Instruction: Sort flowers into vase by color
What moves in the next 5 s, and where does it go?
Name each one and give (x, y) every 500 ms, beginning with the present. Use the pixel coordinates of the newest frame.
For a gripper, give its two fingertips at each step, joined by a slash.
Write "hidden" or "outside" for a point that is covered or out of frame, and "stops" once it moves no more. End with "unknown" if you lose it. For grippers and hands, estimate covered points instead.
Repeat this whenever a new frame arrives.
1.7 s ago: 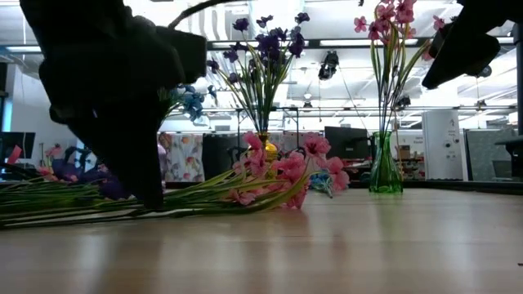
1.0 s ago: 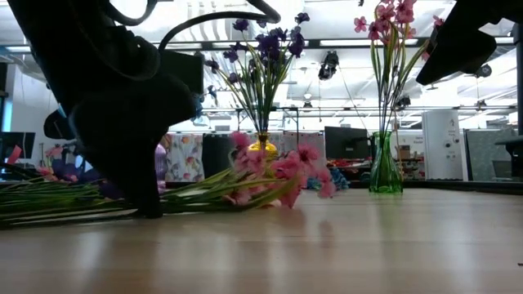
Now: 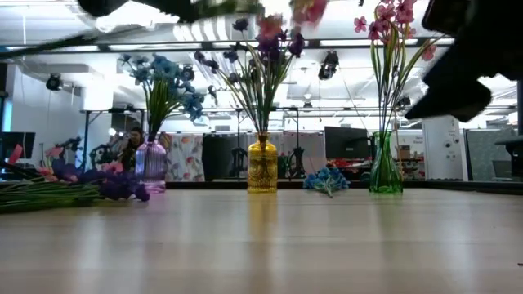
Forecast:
pink flower bunch: (196, 13) (179, 29) (164, 46) (165, 52) (170, 51) (165, 52) (167, 53) (186, 47) (318, 69) (336, 47) (334, 24)
robot's left gripper: (193, 21)/(193, 21) outside outside outside outside outside outside outside outside (210, 14)/outside outside
robot's right gripper: (419, 91)/(405, 122) outside/(347, 10) outside outside outside outside outside outside outside outside outside

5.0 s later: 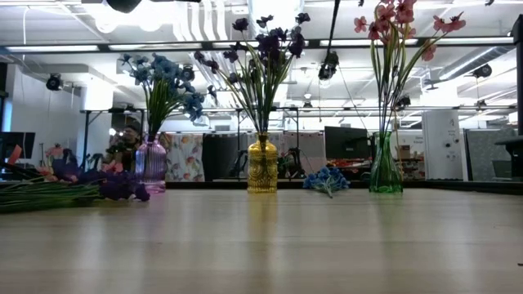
pink flower bunch: (334, 24) (351, 31) (373, 38) (382, 42) (384, 44) (386, 47) (388, 49) (389, 51) (390, 55) (390, 61) (390, 66)
robot's right gripper: outside outside outside (371, 11)/(372, 11) (378, 30)/(378, 30) (373, 34)/(373, 34) (377, 37)/(377, 37) (375, 37)/(376, 37) (376, 44)/(376, 44) (374, 50)/(374, 50) (374, 53)/(374, 54)

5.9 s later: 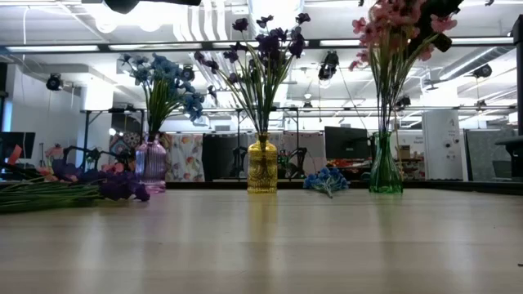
purple flower bunch: (72, 190) (72, 190) (72, 190) (72, 190) (72, 190) (72, 190) (72, 190) (76, 191) (87, 193) hidden hidden
robot's left gripper: outside outside outside (193, 5)/outside (91, 76)/(86, 44) outside outside outside outside outside outside
robot's right gripper: (381, 58)/(393, 64) (395, 66)/(410, 72) (413, 51)/(430, 59) (445, 49)/(467, 55) (467, 42)/(491, 54) (484, 41)/(505, 62) (479, 39)/(495, 62) (477, 38)/(491, 61) (468, 35)/(480, 57) (457, 11)/(465, 36) outside

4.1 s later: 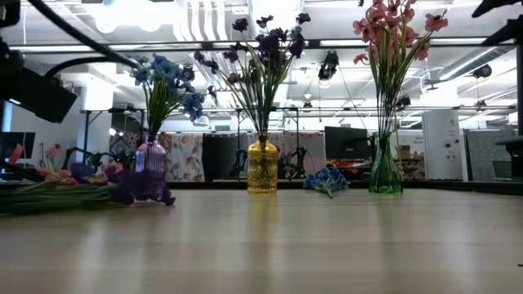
purple flower bunch: (89, 194) hidden hidden (190, 20) (207, 21) (225, 20) (237, 17) (250, 14) (252, 13) hidden hidden
robot's right gripper: (462, 31)/(474, 54) (458, 5)/(465, 30) outside outside outside outside outside outside outside outside outside

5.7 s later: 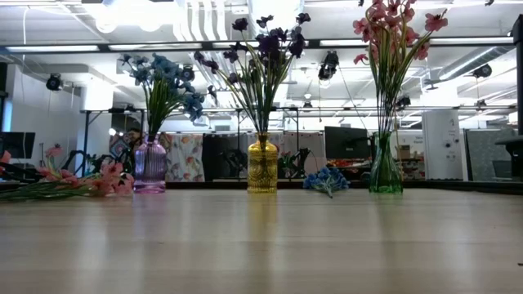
purple flower bunch: hidden hidden hidden (237, 7) (232, 20) (236, 33) (243, 38) (245, 40) (246, 42) (246, 43) (245, 46)
robot's left gripper: outside outside outside outside outside outside outside outside (164, 19)/(161, 9) (178, 21)/(174, 14) (175, 15)/(171, 10)
robot's right gripper: outside outside outside outside outside outside outside outside (230, 2)/(232, 3) (229, 3)/(231, 4) (231, 19)/(233, 20)

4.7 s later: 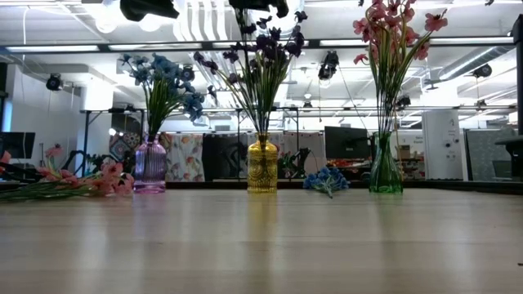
purple flower bunch: (246, 43) (245, 48) (246, 50) (248, 52) (252, 55) (253, 57) (253, 59) (252, 61) stops
robot's left gripper: (176, 16)/(171, 10) (175, 18)/(171, 14) (170, 26)/(167, 21) stops
robot's right gripper: (230, 4)/(232, 6) (229, 26)/(230, 27) (226, 27)/(228, 28) (231, 21)/(233, 22) (234, 26)/(235, 27) (235, 32)/(236, 32) (235, 36)/(236, 36) (235, 38)/(236, 38) (233, 43)/(234, 44) stops

